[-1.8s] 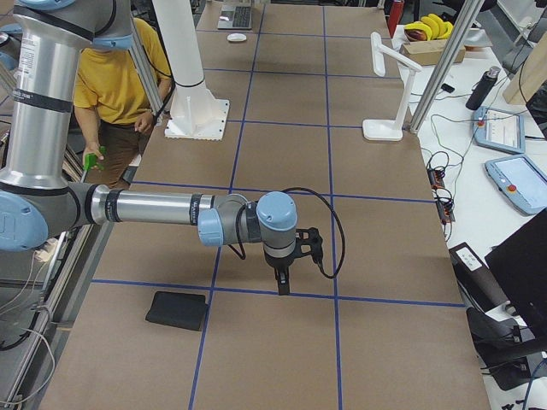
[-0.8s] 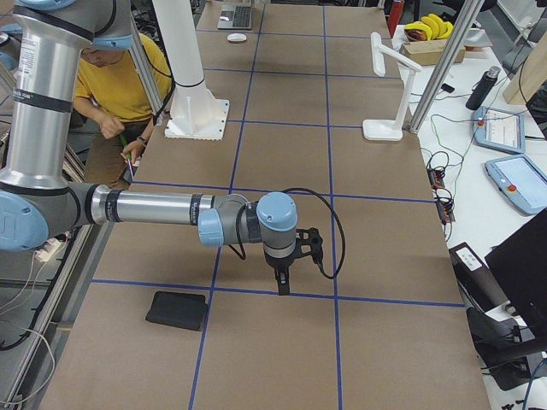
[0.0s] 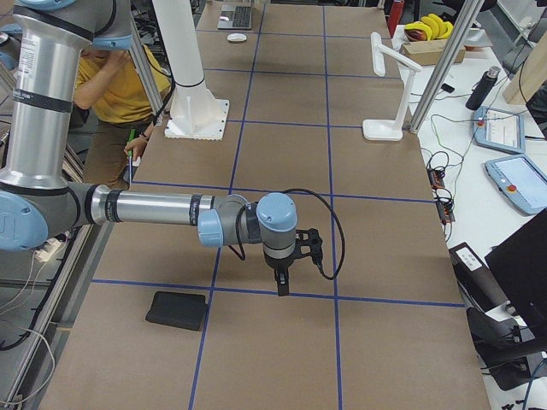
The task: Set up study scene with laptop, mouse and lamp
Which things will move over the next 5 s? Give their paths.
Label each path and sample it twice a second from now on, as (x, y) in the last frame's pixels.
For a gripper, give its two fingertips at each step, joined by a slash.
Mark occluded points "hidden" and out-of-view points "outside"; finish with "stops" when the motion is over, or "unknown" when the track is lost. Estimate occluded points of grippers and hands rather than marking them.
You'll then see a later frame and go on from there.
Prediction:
grey laptop: (236, 15) (236, 15) (236, 15) (236, 15) (236, 15) (236, 15) (236, 15) (236, 15) (238, 14) (248, 14) (264, 14)

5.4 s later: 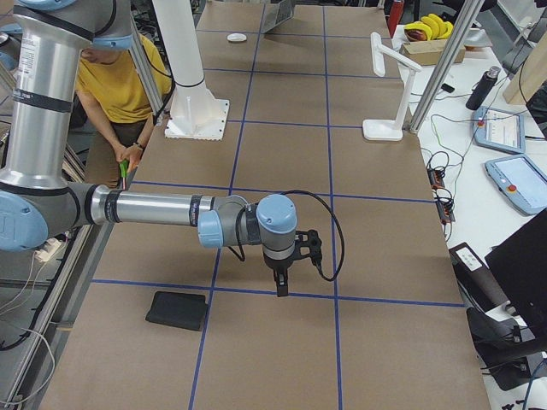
grey laptop: (279, 14) (298, 21) (317, 29) (324, 42) (320, 68) (320, 90) (323, 103) stops
robot's left gripper: outside outside outside outside (340, 24)/(340, 24) (338, 50)/(339, 50) (344, 68)/(345, 67) (344, 76)/(345, 76) (343, 79)/(346, 79) (334, 73)/(353, 72) (316, 54)/(334, 53)

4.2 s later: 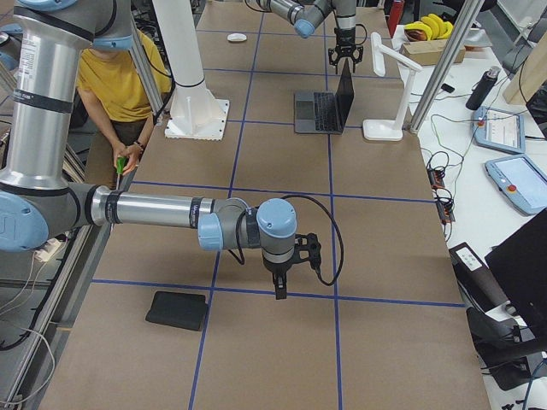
robot's left gripper: (340, 78)/(350, 78) (328, 66)/(348, 65) (304, 44)/(320, 45) (287, 22)/(295, 26) outside/(288, 3) outside outside stops
robot's right gripper: (278, 265)/(281, 294) (278, 265)/(281, 294) (278, 265)/(281, 294) (279, 263)/(282, 292) (279, 263)/(282, 292) (265, 267)/(264, 298) (258, 271)/(256, 303) (230, 289)/(228, 322) (221, 280)/(203, 309) (223, 272)/(192, 286) (231, 277)/(198, 283)

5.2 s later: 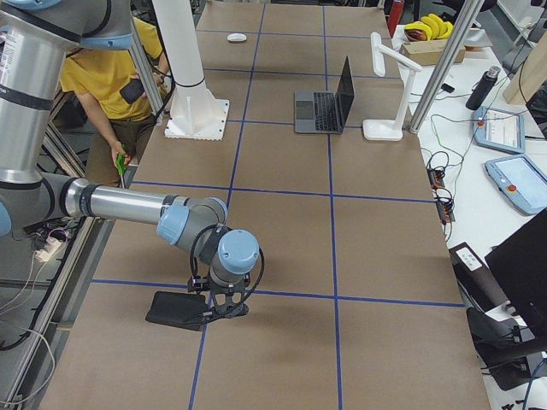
black mouse pad: (177, 310) (177, 310) (177, 310) (177, 310) (177, 310) (175, 310) (173, 309) (172, 309) (172, 309) (174, 307) (184, 298)
robot's right gripper: (232, 284)/(200, 288) (214, 307)/(183, 305) (210, 313)/(182, 311) (217, 316)/(191, 316) (203, 322)/(178, 321) (194, 327)/(168, 326) (196, 327)/(170, 323) (189, 332)/(164, 327) (188, 330)/(165, 327) (187, 320)/(180, 320) (195, 307)/(195, 307)

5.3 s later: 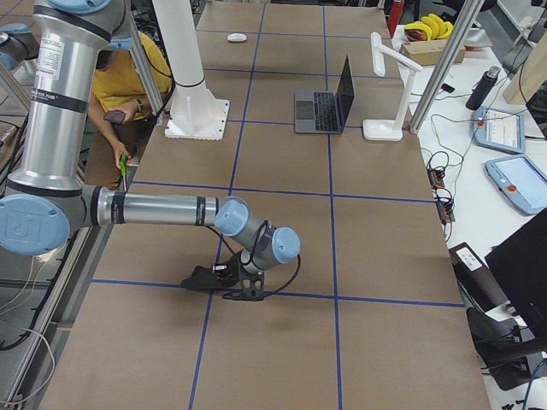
black mouse pad: (208, 278) (252, 253) (283, 230) (293, 210) (302, 191) (308, 180) (311, 174) (314, 168) stops
robot's right gripper: (211, 286)/(210, 286) (256, 247)/(256, 247) (293, 202)/(293, 202) (300, 165)/(300, 165) (308, 164)/(308, 164) (322, 173)/(322, 173) (328, 166)/(328, 166) (327, 155)/(327, 155) (330, 155)/(323, 155) (336, 145)/(317, 150) (336, 155)/(321, 168)

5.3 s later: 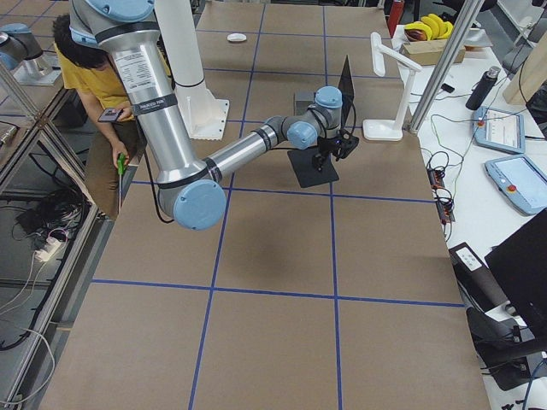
robot's left gripper: outside outside/(285, 4) (281, 1)/(279, 6) (269, 6)/(267, 11) (263, 13)/(261, 20) (254, 28)/(252, 35) (242, 35)/(241, 42) (238, 36)/(237, 43) (237, 36)/(236, 44) stops
robot's right gripper: (333, 168)/(323, 185) (320, 204)/(318, 226) (293, 239)/(296, 265) (281, 251)/(283, 278) stops

